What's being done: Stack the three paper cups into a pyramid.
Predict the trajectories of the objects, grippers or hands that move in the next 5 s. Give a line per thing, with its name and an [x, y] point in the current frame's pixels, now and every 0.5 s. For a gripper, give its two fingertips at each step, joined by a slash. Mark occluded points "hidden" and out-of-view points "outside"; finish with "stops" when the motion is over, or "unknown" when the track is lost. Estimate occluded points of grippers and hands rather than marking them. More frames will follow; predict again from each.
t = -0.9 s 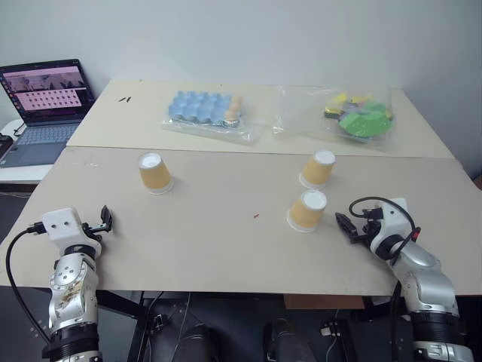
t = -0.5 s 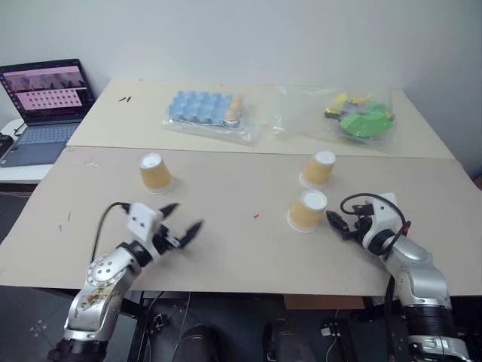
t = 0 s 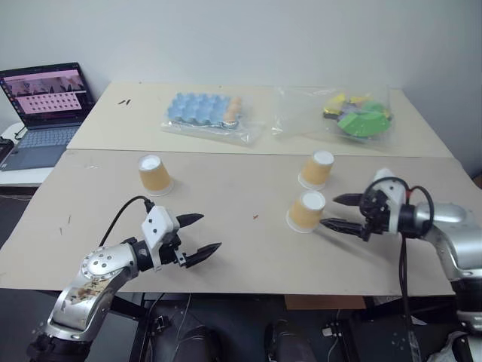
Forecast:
tan paper cup: [307, 210] [289, 204] [271, 198] [238, 200] [231, 202] [227, 203] stops
tan paper cup: [318, 170] [318, 170] [318, 170] [318, 170] [318, 170] [318, 170] [318, 169] [315, 172] [286, 191] [268, 199] [258, 204]
left gripper: [204, 216]/[221, 243] [203, 216]/[221, 243] [202, 216]/[221, 244] [202, 218]/[222, 245] [203, 219]/[222, 247] [205, 219]/[224, 246] [204, 218]/[224, 246] [202, 217]/[222, 244] [199, 218]/[219, 244] [196, 216]/[217, 242] [182, 207]/[207, 230]
right gripper: [319, 221]/[333, 199] [291, 212]/[302, 190] [263, 202]/[272, 180] [232, 203]/[241, 181] [272, 206]/[284, 185] [312, 192]/[335, 179] [311, 167]/[335, 155] [302, 158]/[322, 146] [270, 187]/[280, 168] [250, 199]/[259, 176] [242, 198]/[252, 173]

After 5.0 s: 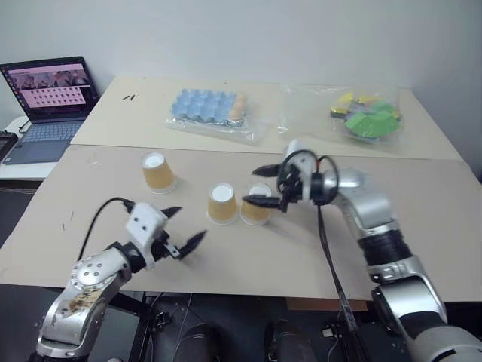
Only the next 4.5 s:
tan paper cup: [156, 173] [156, 173] [156, 173] [162, 169] [169, 164] [238, 149] [235, 164] [245, 173] [245, 176] [245, 178]
left gripper: [182, 207]/[207, 230] [163, 186]/[187, 201] [148, 164]/[174, 173] [154, 156]/[180, 164] [160, 149]/[186, 155] [257, 131]/[264, 152] [253, 150]/[258, 170] [262, 158]/[267, 177] [229, 108]/[246, 126] [166, 81]/[195, 90]
right gripper: [242, 198]/[252, 173] [258, 190]/[274, 166] [273, 191]/[291, 167] [270, 203]/[287, 178] [267, 215]/[282, 189] [267, 215]/[283, 190] [270, 214]/[287, 191] stops

